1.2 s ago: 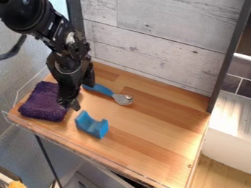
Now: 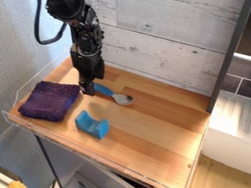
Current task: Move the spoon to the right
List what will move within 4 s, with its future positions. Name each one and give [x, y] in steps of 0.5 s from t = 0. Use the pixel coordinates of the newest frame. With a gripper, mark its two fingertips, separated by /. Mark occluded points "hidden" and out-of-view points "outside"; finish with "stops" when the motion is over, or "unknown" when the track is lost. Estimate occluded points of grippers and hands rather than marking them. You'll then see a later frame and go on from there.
spoon with blue handle: [109, 93] [109, 93] [110, 93] [116, 88] [130, 103] [144, 123] [158, 143] [163, 149] [164, 149]
black robot gripper: [91, 95]/[100, 78] [94, 96]/[103, 83] [96, 95]/[103, 84] [103, 89]/[111, 80] [118, 99]/[129, 93] [135, 113]/[149, 111] [152, 128]/[168, 129] [156, 135]/[172, 136] [149, 137]/[177, 138]

